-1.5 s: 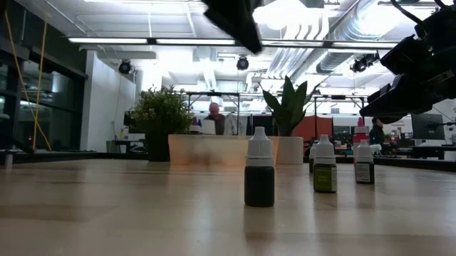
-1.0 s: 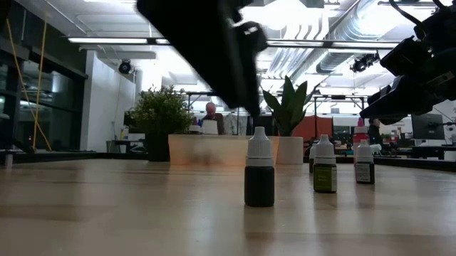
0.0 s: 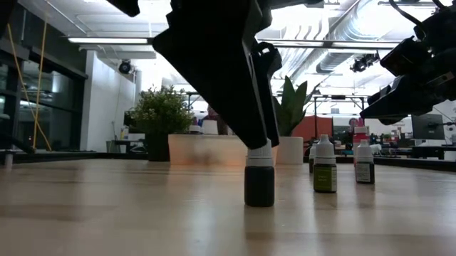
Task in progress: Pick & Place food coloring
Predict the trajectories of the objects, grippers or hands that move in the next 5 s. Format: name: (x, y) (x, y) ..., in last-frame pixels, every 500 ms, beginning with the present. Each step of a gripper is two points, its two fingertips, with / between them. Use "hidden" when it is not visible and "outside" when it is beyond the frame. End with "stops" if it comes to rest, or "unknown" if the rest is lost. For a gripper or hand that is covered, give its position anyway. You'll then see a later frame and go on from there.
black food coloring bottle: (259, 169) (260, 169) (260, 169) (261, 169) (253, 142) (220, 34) (142, 1) hidden hidden (213, 46) (211, 71)
robot's left gripper: (270, 145)/(256, 145) (270, 151)/(257, 151) (270, 153)/(258, 153) (262, 155)/(257, 155) (261, 140)/(258, 139) (225, 10)/(218, 4) outside outside outside (203, 49)/(205, 47) (205, 65)/(207, 64)

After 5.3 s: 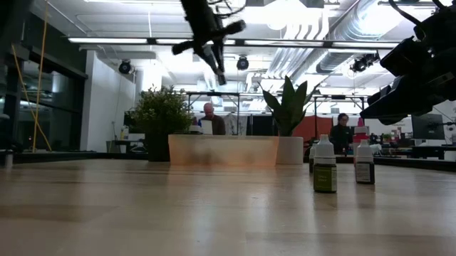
black food coloring bottle: (221, 78) (229, 111) (234, 138) (238, 150) (242, 157) stops
robot's left gripper: (220, 73)/(222, 72) (229, 109)/(231, 109) (232, 131)/(234, 131) (237, 145)/(240, 145) (240, 152)/(243, 152) (238, 151)/(246, 151) (237, 144)/(250, 144) (255, 106)/(266, 103) (287, 71)/(292, 64) (278, 64)/(273, 50) (268, 78)/(265, 66)

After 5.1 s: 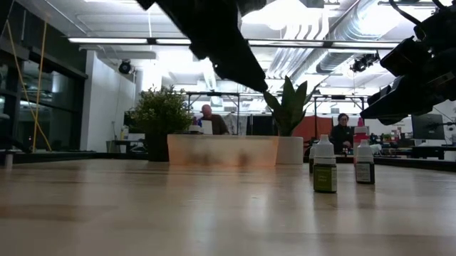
green food coloring bottle: (325, 165) (325, 165) (325, 165) (325, 165) (325, 165) (325, 165) (325, 165) (325, 165) (328, 153) (328, 90) (302, 4)
robot's left gripper: (266, 87)/(263, 76) (275, 81)/(264, 76) (286, 111)/(276, 108) (316, 131)/(313, 133) (327, 150)/(324, 153) (338, 149)/(339, 149) (335, 154)/(335, 155) (334, 155)/(334, 155) (337, 150)/(338, 149) (333, 80)/(336, 73) outside

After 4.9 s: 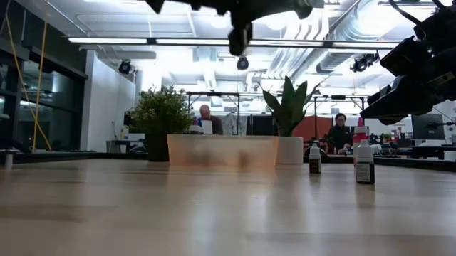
green food coloring bottle: (302, 4) hidden hidden (244, 10) (242, 71) (238, 109) (234, 129) (236, 147) (238, 153) (237, 156) (237, 157)
robot's left gripper: (305, 0)/outside outside outside (247, 3)/outside (242, 67)/(245, 66) (239, 103)/(243, 102) (231, 122)/(235, 122) (235, 139)/(239, 139) (235, 145)/(239, 145) (231, 139)/(242, 140) (235, 105)/(246, 105)

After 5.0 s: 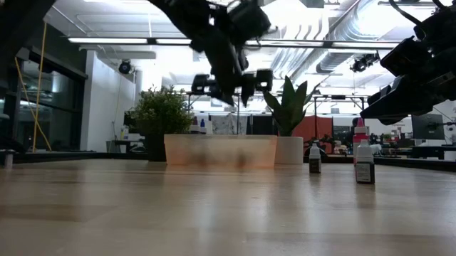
robot's left gripper: (235, 105)/(246, 105) (293, 76)/(301, 73) (304, 70)/(311, 67) (322, 78)/(327, 75) (340, 82)/(346, 79) (350, 97)/(356, 96) (346, 115)/(353, 115) (348, 107)/(355, 106) (352, 56)/(358, 53) (324, 71)/(326, 66) (324, 110)/(326, 111)

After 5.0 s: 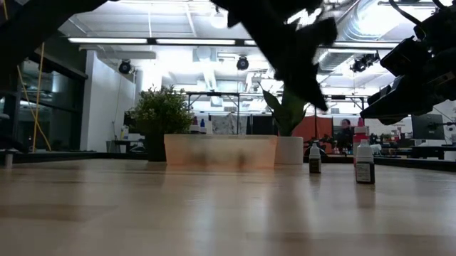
robot's left gripper: (324, 110)/(326, 111) (315, 136)/(316, 138) (315, 144)/(316, 146) (314, 151)/(316, 153) (319, 149)/(320, 150) (320, 164)/(322, 166) (322, 160)/(325, 161) (316, 152)/(318, 152) stops

